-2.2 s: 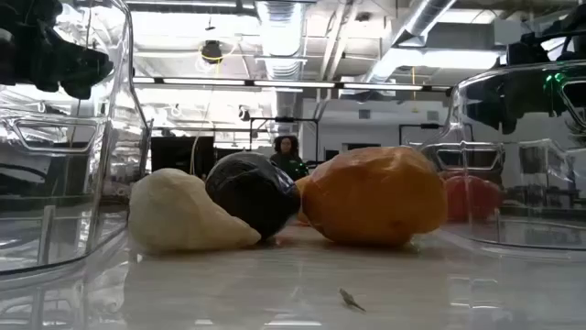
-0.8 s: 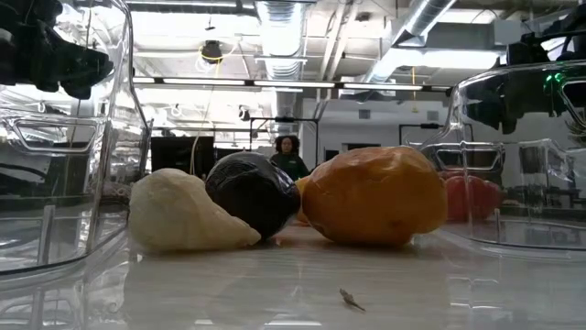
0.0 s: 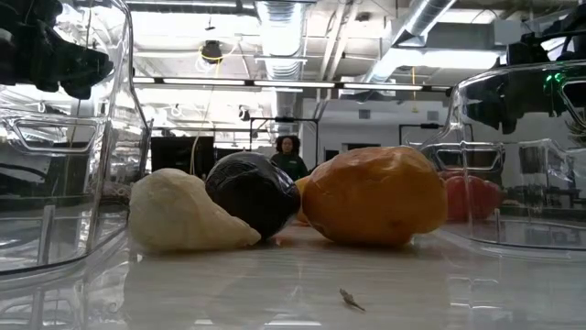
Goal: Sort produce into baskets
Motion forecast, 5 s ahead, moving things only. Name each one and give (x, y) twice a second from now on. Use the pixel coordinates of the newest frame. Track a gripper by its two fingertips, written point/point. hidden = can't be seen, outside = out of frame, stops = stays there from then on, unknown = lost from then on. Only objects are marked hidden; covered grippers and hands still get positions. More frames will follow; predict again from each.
robot's left gripper: (131, 71)/(121, 66) (131, 71)/(121, 66) (132, 52)/(123, 36) (132, 62)/(123, 41) (110, 3)/outside outside (133, 10)/outside (141, 30)/(138, 15) (160, 2)/outside (200, 9)/outside outside
robot's right gripper: (446, 94)/(449, 113) (446, 94)/(449, 113) (446, 94)/(449, 113) (446, 94)/(449, 113) (446, 92)/(449, 112) (446, 90)/(449, 115) (442, 91)/(445, 113) (405, 147)/(419, 158) (393, 178)/(412, 183) (398, 198)/(416, 200) (398, 197)/(407, 198)

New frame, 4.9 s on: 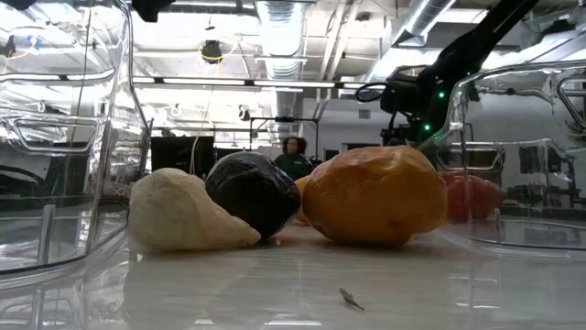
green lime: hidden (393, 115) (462, 103) (467, 196) (470, 203) (481, 203) (488, 204) (491, 204) stops
large red strawberry: (471, 198) (471, 198) (471, 198) (471, 198) (471, 198) (471, 198) (471, 198) (472, 197) (473, 194) (473, 149) (473, 101)
clear plastic bin: (515, 160) (515, 160) (515, 160) (515, 160) (515, 160) (522, 155) (526, 152) stops
robot's right gripper: (398, 197)/(409, 199) (379, 129)/(385, 136) (470, 95)/(467, 106) (480, 111)/(484, 119) (456, 151)/(470, 157) (444, 169)/(450, 177) (464, 170)/(459, 171) (467, 174)/(461, 178) (490, 193)/(477, 195) (478, 196)/(470, 197) (460, 102)/(452, 118)

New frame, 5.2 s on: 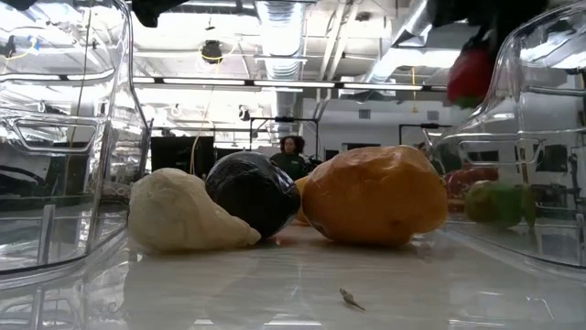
large red strawberry: (472, 78) (545, 156) (566, 189) hidden hidden hidden (577, 190) stops
round red fruit: hidden hidden hidden hidden hidden hidden hidden hidden (445, 182) (457, 111) (490, 64)
robot's right gripper: (506, 64)/(487, 94) (536, 64)/(507, 101) (492, 127)/(493, 127) (462, 164)/(481, 155) (466, 191)/(485, 176) (463, 191)/(476, 172) (477, 199)/(480, 177) (484, 205)/(482, 184) (475, 195)/(477, 179) (444, 115)/(446, 125) (492, 44)/(469, 88)

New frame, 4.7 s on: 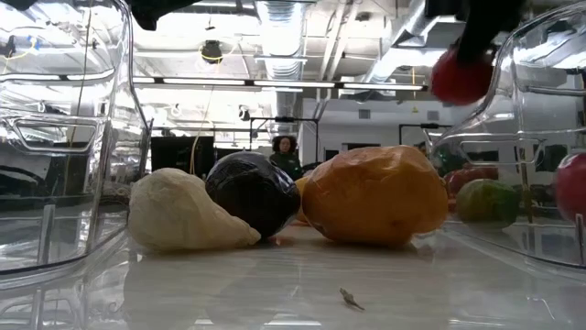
large red strawberry: (573, 188) (569, 188) (556, 190) (547, 189) stops
round red fruit: (462, 76) (525, 113) (580, 189) (583, 192) stops
red bell pepper: hidden hidden hidden hidden hidden hidden (229, 187) (223, 187) (161, 177) (63, 163) (38, 171)
robot's left gripper: outside (203, 4)/outside (230, 75)/(232, 58) (262, 131)/(262, 123) (280, 145)/(283, 138) (272, 149)/(273, 143) (257, 179)/(252, 177) (246, 185)/(237, 187) (279, 82)/(270, 52) (151, 81)/(122, 23) (227, 117)/(229, 104)
robot's right gripper: (457, 69)/(450, 95) (503, 66)/(475, 106) (443, 48)/(427, 76) (378, 31)/(378, 49) (381, 34)/(379, 53) (386, 30)/(384, 50) (386, 32)/(384, 51) (386, 31)/(384, 51) (384, 37)/(385, 54) stops

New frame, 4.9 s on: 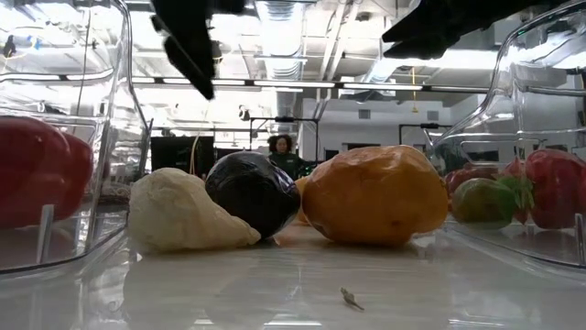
robot's left gripper: (215, 101)/(215, 85) (258, 169)/(262, 169) (256, 205)/(261, 210) (249, 209)/(252, 212) (268, 183)/(270, 182) (369, 99)/(374, 90) (475, 68)/(484, 57) (488, 87)/(514, 61) (404, 83)/(413, 69) (345, 123)/(355, 118) (336, 172)/(356, 171)
robot's right gripper: (384, 38)/(385, 57) (385, 41)/(386, 59) (386, 43)/(387, 61) (386, 43)/(387, 61) (397, 44)/(400, 59) (423, 14)/(425, 37) (423, 13)/(424, 37) (423, 17)/(425, 40) (425, 21)/(426, 45) (422, 18)/(424, 41) (411, 23)/(414, 44)

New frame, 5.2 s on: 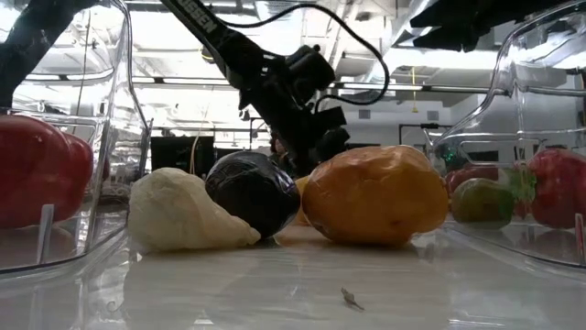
dark avocado: hidden hidden (417, 122) (489, 90) (546, 156) (563, 191) stops
yellow lemon: hidden hidden hidden hidden hidden hidden hidden hidden (378, 72) (448, 35) (472, 101)
robot's left gripper: (332, 191)/(351, 192) (345, 183)/(357, 182) (398, 116)/(409, 108) (441, 73)/(457, 53) (381, 91)/(396, 71) (317, 166)/(336, 164) (294, 198)/(311, 197) (309, 188)/(318, 186) (372, 63)/(381, 47) (441, 44)/(458, 18) (474, 111)/(503, 80)
robot's right gripper: (411, 23)/(414, 44) (412, 23)/(414, 44) (426, 17)/(427, 39) (432, 13)/(433, 38) (429, 18)/(430, 42) (429, 14)/(430, 39) (429, 14)/(430, 39) (429, 14)/(430, 38) (431, 13)/(431, 37) (430, 7)/(430, 32) (431, 12)/(431, 36)

